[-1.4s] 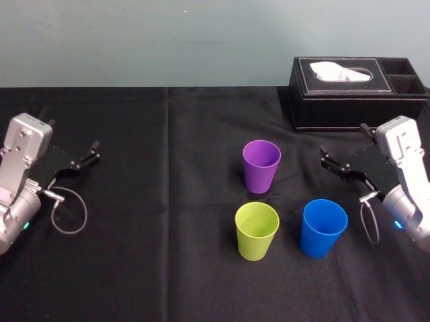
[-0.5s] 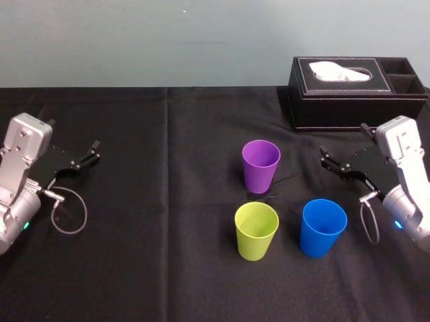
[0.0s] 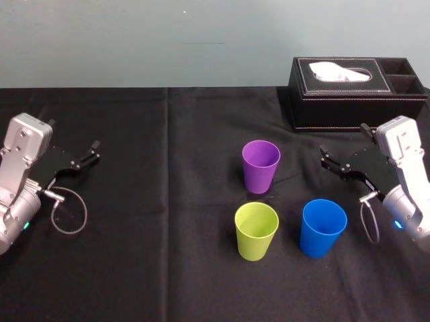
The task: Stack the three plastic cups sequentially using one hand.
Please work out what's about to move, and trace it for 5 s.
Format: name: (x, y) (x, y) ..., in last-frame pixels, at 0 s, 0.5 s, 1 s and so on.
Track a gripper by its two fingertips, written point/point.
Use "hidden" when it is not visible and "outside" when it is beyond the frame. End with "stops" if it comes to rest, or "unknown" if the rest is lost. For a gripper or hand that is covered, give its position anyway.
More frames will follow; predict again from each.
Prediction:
robot's right gripper: (323, 145)/(360, 126) (329, 145)/(367, 127) (363, 154)/(402, 139) (369, 204)/(406, 181) (355, 249)/(388, 219) (329, 253)/(360, 221) (311, 242)/(341, 211) (303, 239)/(333, 210) (298, 235)/(328, 206) (301, 232)/(325, 209) (302, 231)/(324, 209)

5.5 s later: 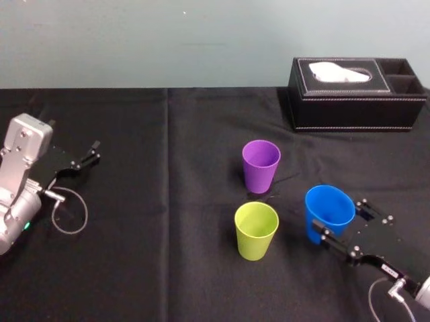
blue plastic cup: (328, 214) (327, 188) (300, 147) (286, 142) (272, 137) (267, 143) (264, 151) (260, 158) stops
robot's right gripper: (313, 219)/(337, 198) (311, 191)/(337, 170) (284, 150)/(310, 129) (261, 134)/(286, 116) (256, 135)/(279, 119) (253, 142)/(275, 126) (252, 151)/(274, 135) (251, 152)/(276, 132) (249, 153)/(279, 131) (252, 152)/(282, 130) (289, 188)/(317, 161)

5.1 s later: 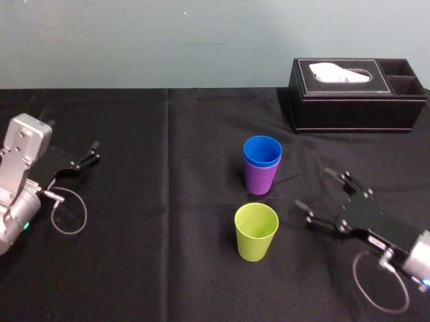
green plastic cup: (256, 230) (256, 230) (256, 230) (256, 230) (256, 229) (258, 227) (258, 226) (277, 212) (301, 178) (292, 131) (270, 123)
robot's right gripper: (295, 200)/(322, 172) (290, 245)/(313, 211) (268, 254)/(291, 218) (251, 250)/(273, 215) (235, 239)/(258, 206) (239, 236)/(257, 210) (240, 235)/(256, 211) (253, 225)/(273, 202) (279, 185)/(302, 164) (270, 138)/(294, 117) (251, 130)/(274, 110)

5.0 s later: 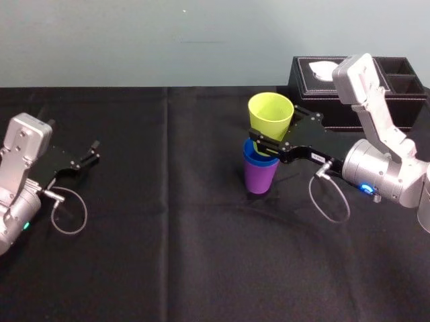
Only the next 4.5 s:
green plastic cup: (270, 123) (268, 126) (266, 133) (266, 135) (266, 138) (264, 145) (263, 152) (263, 156) stops
robot's right gripper: (251, 130)/(274, 110) (249, 132)/(271, 114) (248, 139)/(269, 121) (248, 142)/(269, 124) (247, 143)/(270, 122) (245, 145)/(273, 120) (273, 134)/(305, 112) (328, 146)/(365, 127) (337, 158)/(374, 142) (336, 157)/(373, 140)

